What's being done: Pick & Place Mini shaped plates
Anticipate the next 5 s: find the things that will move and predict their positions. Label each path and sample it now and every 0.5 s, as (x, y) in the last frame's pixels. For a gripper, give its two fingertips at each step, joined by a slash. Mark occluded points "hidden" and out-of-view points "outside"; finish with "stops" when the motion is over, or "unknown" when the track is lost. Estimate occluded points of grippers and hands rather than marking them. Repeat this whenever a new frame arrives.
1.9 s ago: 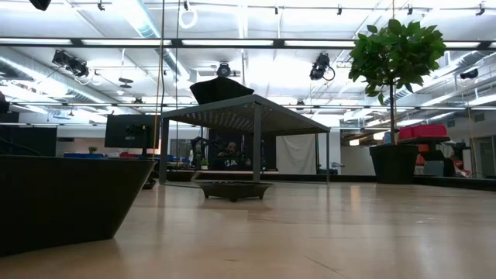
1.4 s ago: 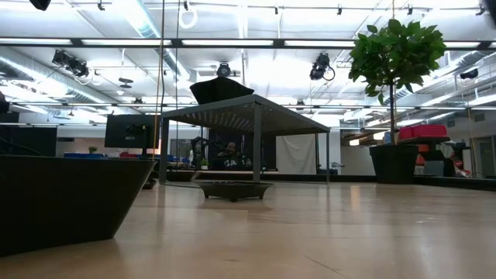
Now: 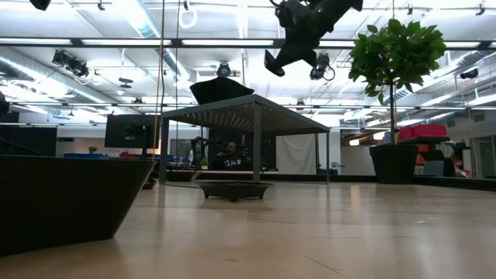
robot's right gripper: (275, 67)/(275, 67) (254, 76)/(254, 76) (247, 99)/(247, 99) (249, 103)/(249, 103) (250, 104)/(250, 104) (250, 104)/(250, 104) (249, 103)/(251, 105) (254, 70)/(255, 74) (266, 27)/(265, 34) (294, 23)/(291, 33) (302, 52)/(301, 63)

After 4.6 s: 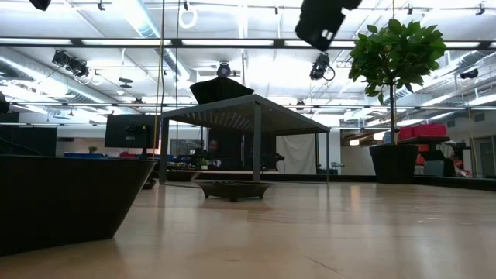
small black square footed plate: (234, 191) (234, 191) (234, 191) (234, 191) (234, 191) (234, 191) (230, 190) (225, 186) (224, 190) stops
robot's right gripper: (305, 26)/(301, 37) (300, 57)/(299, 66) (293, 64)/(295, 72) (287, 80)/(292, 96) (273, 130)/(281, 146) (257, 170)/(267, 182) (256, 184)/(266, 196) (260, 189)/(260, 190) (262, 188)/(262, 188) (265, 171)/(266, 173) (241, 161)/(251, 178)

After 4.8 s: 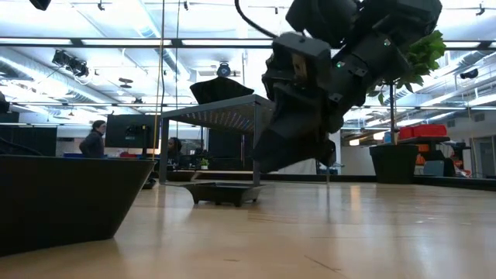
small black square footed plate: (224, 193) (224, 193) (224, 193) (223, 192) (217, 168) (224, 42) (246, 41) (260, 62) (257, 94) hidden hidden
robot's right gripper: (254, 165)/(261, 176) (241, 175)/(248, 190) (246, 192)/(252, 203) (244, 191)/(245, 194) (238, 168)/(238, 168) (239, 51)/(239, 51) (259, 23)/(259, 23) (271, 61)/(271, 61) (268, 101)/(268, 101) (268, 105)/(268, 105) (269, 103)/(273, 110)

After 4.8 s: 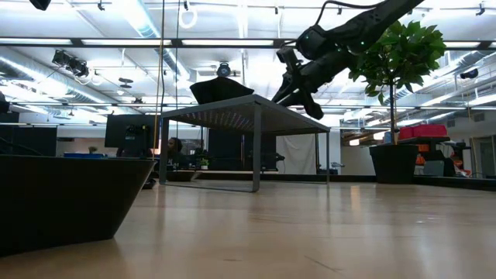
robot's right gripper: (269, 105)/(271, 109) (271, 80)/(277, 91) (280, 28)/(281, 45) (314, 31)/(311, 42) (346, 9)/(346, 10) (380, 16)/(380, 16) (404, 1)/(404, 1) outside outside outside outside

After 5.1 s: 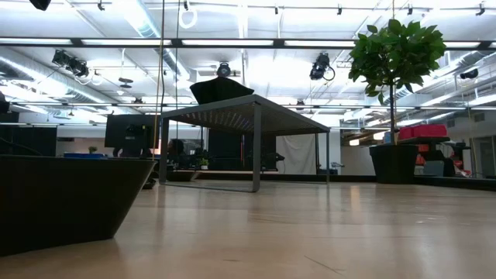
robot's left gripper: outside outside outside outside outside outside outside outside outside (97, 31)/(97, 27) (105, 69)/(99, 65)

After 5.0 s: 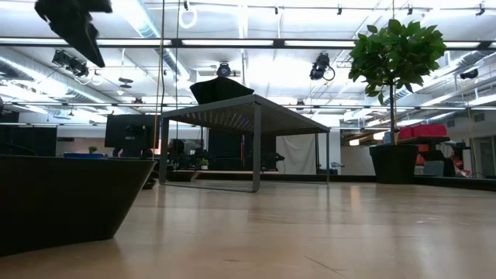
robot's left gripper: (105, 69)/(99, 65) (118, 103)/(108, 100) (117, 132)/(106, 133) (117, 146)/(110, 150) (114, 158)/(108, 163) (113, 163)/(110, 167) (118, 164)/(115, 169) (116, 169)/(114, 173) (111, 170)/(107, 174) (107, 169)/(105, 172) (105, 170)/(105, 171)

